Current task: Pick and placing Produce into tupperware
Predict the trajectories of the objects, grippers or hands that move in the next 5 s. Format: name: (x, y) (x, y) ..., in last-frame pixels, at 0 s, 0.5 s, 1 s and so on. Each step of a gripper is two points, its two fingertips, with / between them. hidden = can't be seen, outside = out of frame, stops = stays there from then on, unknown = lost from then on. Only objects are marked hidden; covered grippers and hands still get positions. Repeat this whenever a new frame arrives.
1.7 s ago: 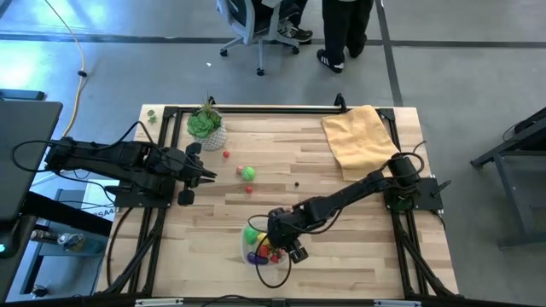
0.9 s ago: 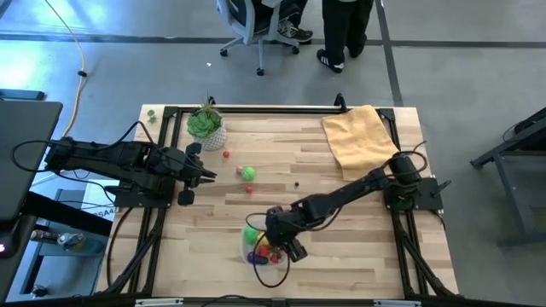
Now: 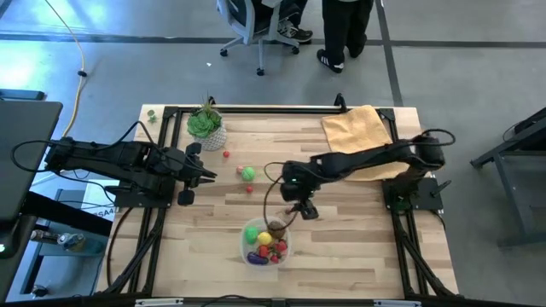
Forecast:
robot's right gripper: (290, 212)/(287, 203) (292, 211)/(289, 201) (289, 214)/(286, 202) (288, 217)/(285, 203) (288, 218)/(285, 205) (287, 218)/(285, 207) (287, 217)/(285, 209) (286, 215)/(285, 210) (282, 210)/(281, 205) (270, 229)/(268, 224) (264, 238)/(262, 234)

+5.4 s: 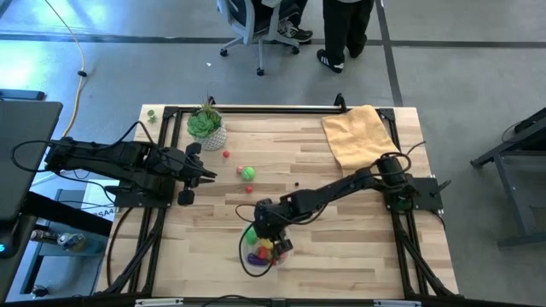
robot's right gripper: (264, 238)/(262, 232) (266, 233)/(262, 224) (269, 208)/(266, 201) (287, 200)/(285, 193) (296, 186)/(296, 180) (299, 182)/(300, 177) (296, 186)/(297, 180) stops

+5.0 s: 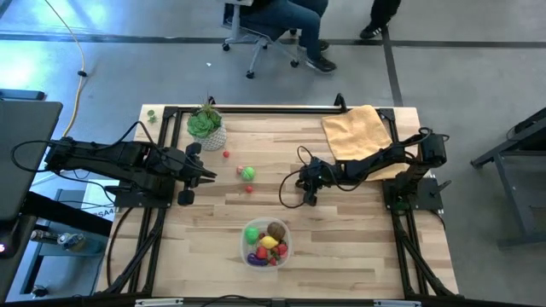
small dark berry: (297, 184) (294, 190) (287, 209) (279, 229) (276, 250) (276, 251) hidden hidden (279, 258) stops
robot's right gripper: (296, 187)/(296, 184) (292, 184)/(293, 182) (277, 181)/(277, 178) (276, 216)/(276, 213) (282, 256)/(281, 253) (278, 253)/(276, 246) (280, 245)/(277, 236) (291, 199)/(291, 195) (291, 178)/(291, 177) (286, 179)/(286, 179) (305, 172)/(305, 172)

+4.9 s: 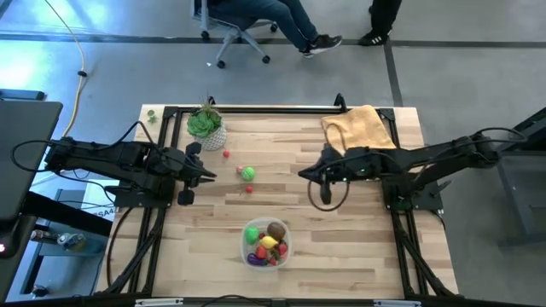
robot's left gripper: (215, 178)/(215, 180) (218, 172)/(218, 174) (219, 173)/(218, 175) (221, 174)/(221, 177) (226, 166)/(225, 172) (247, 165)/(243, 176) (253, 168)/(247, 180) (254, 162)/(246, 175) (254, 168)/(245, 180) (251, 170)/(242, 182) (251, 171)/(242, 183)
robot's right gripper: (298, 174)/(298, 174) (318, 175)/(318, 175) stops

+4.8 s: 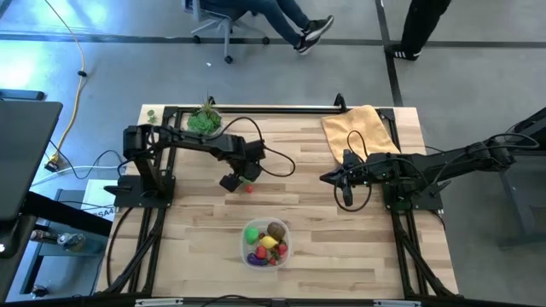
light green round produce: (247, 177) (247, 177) (247, 178) (247, 172) (247, 168) (250, 201) (255, 237) (255, 241) (254, 243) stops
robot's left gripper: (252, 170)/(243, 182) (252, 171)/(243, 183) (252, 173)/(244, 185) (251, 175)/(244, 185) (253, 163)/(247, 176) (255, 193)/(250, 207) (260, 230)/(252, 242) (264, 240)/(254, 252) (267, 238)/(255, 251) (262, 227)/(249, 240) (255, 182)/(249, 196)

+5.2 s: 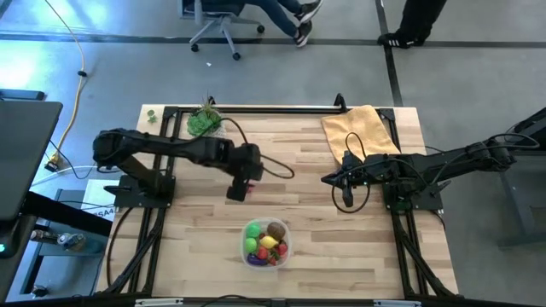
red cherry: (249, 189) (249, 189) (249, 189) (249, 189) (249, 189) (249, 189) (251, 187) (258, 185) (261, 200) hidden hidden
robot's left gripper: (258, 173)/(254, 186) (251, 177)/(248, 189) (250, 181)/(247, 192) (251, 185)/(248, 197) (251, 186)/(248, 196) (251, 189)/(250, 194) (253, 186)/(252, 192) (263, 176)/(261, 182) (262, 214)/(260, 221) (262, 244)/(258, 250) (263, 243)/(256, 252)

